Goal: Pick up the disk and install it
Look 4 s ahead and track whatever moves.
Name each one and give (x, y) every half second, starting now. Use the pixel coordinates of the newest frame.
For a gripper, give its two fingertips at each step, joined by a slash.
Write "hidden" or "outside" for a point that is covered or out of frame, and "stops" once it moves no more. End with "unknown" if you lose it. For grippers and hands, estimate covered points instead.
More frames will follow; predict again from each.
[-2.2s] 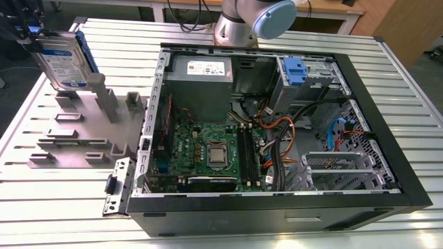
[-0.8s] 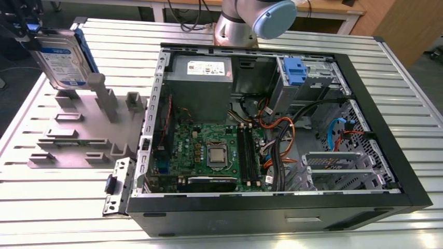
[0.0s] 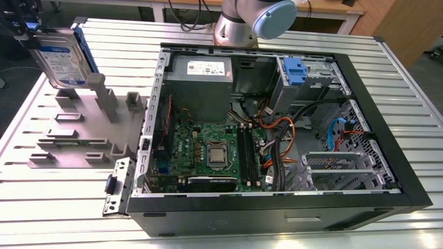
gripper: (42, 39)/(35, 48) (41, 39)/(35, 47) (41, 38)/(34, 46) (41, 37)/(34, 46) (40, 37)/(34, 45) (40, 36)/(33, 44) (39, 34)/(32, 42) (37, 31)/(30, 40) (36, 30)/(29, 38)

